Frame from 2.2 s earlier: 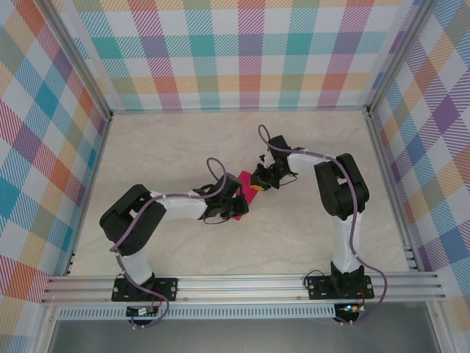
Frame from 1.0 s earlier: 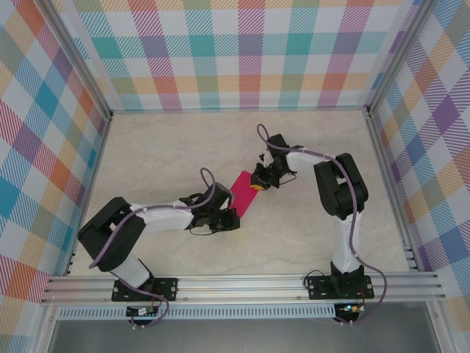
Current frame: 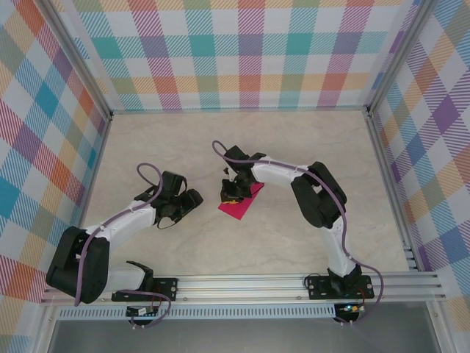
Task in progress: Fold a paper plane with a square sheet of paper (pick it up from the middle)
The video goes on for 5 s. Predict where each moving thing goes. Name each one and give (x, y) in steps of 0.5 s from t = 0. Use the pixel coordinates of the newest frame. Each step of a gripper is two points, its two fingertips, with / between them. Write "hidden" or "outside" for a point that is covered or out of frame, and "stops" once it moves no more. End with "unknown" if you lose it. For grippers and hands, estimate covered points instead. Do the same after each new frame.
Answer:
robot's left gripper: (186, 211)/(199, 201) (187, 211)/(200, 199) (194, 210)/(209, 198) (216, 217)/(231, 207) (230, 222)/(245, 212) (228, 223)/(245, 214) (231, 224)/(248, 216) (230, 226)/(247, 218) (233, 225)/(250, 217) (235, 217)/(251, 210) (238, 211)/(253, 206)
robot's right gripper: (224, 202)/(227, 203) (232, 217)/(235, 217) (245, 195)/(254, 196) (243, 191)/(252, 192) stops

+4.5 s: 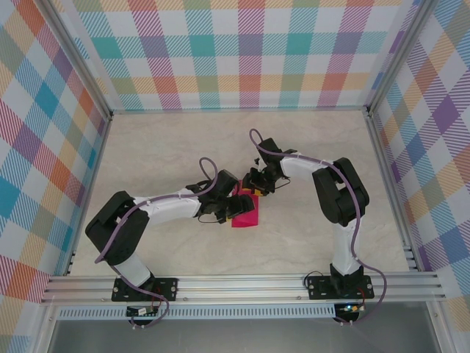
robot's left gripper: (234, 216)/(251, 209) (238, 211)/(253, 206) (234, 218)/(248, 213) (240, 213)/(253, 208) (244, 210)/(249, 209) (244, 209)/(244, 209) (244, 209)/(244, 209) (244, 209)/(244, 209) (245, 207)/(245, 207) (250, 204)/(250, 204) (251, 206)/(252, 206)
robot's right gripper: (245, 189)/(253, 193) (245, 189)/(253, 193) (245, 189)/(253, 193) (245, 189)/(252, 193) (250, 187)/(258, 190) (252, 199)/(257, 202) (248, 207)/(252, 209) (246, 208)/(249, 210) (250, 206)/(250, 206) (256, 206)/(256, 206) (257, 206)/(257, 206)

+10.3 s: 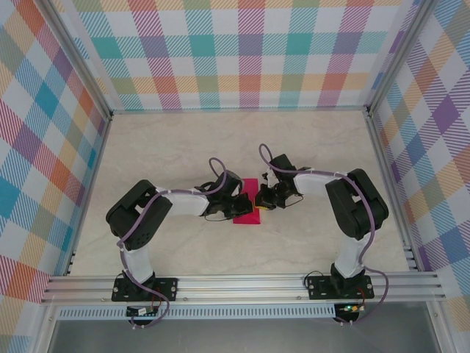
robot's left gripper: (251, 210)/(252, 210) (246, 204)/(246, 203) (241, 206)/(241, 206) (240, 207)/(240, 206) (240, 207)/(241, 207) (239, 208)/(240, 208) (239, 208)/(240, 208) (239, 208)/(240, 208) (238, 209)/(239, 209) (239, 208)/(239, 208) (243, 208)/(244, 208)
robot's right gripper: (255, 206)/(256, 207) (253, 206)/(254, 206) (252, 205)/(254, 206) (251, 201)/(253, 202) (252, 211)/(255, 212) (248, 220)/(251, 220) stops

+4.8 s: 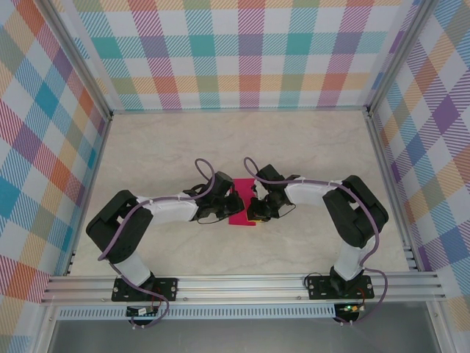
robot's left gripper: (241, 207)/(242, 207) (242, 210)/(243, 209) (242, 210)/(243, 210) (242, 210)/(243, 210) (242, 210)/(243, 210) (242, 210)/(243, 209) (242, 210)/(243, 210) (242, 210)/(243, 210) (242, 210)/(243, 210) (242, 210)/(243, 209) (230, 200)/(231, 200)

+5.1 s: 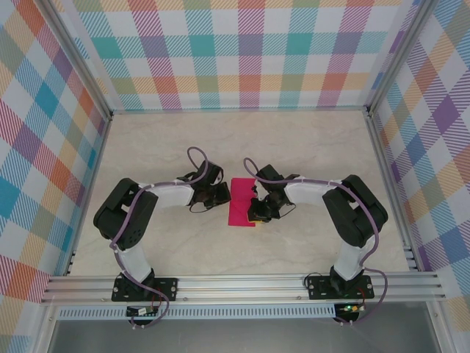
robot's left gripper: (227, 198)/(228, 198) (236, 189)/(237, 189) (238, 204)/(238, 204) (238, 204)/(238, 204) (238, 204)/(238, 204) (238, 204)/(238, 204) (238, 204)/(238, 204) (237, 204)/(237, 204) (237, 203)/(238, 203) (238, 201)/(244, 199) (228, 206)/(236, 201)
robot's right gripper: (251, 221)/(253, 222) (251, 221)/(253, 222) (251, 221)/(253, 222) (246, 215)/(248, 216) (243, 213)/(245, 213) (246, 215)/(248, 215) (243, 217)/(245, 217) (248, 222)/(250, 222) (257, 228)/(259, 228) (255, 209)/(264, 210) (250, 199)/(258, 201)

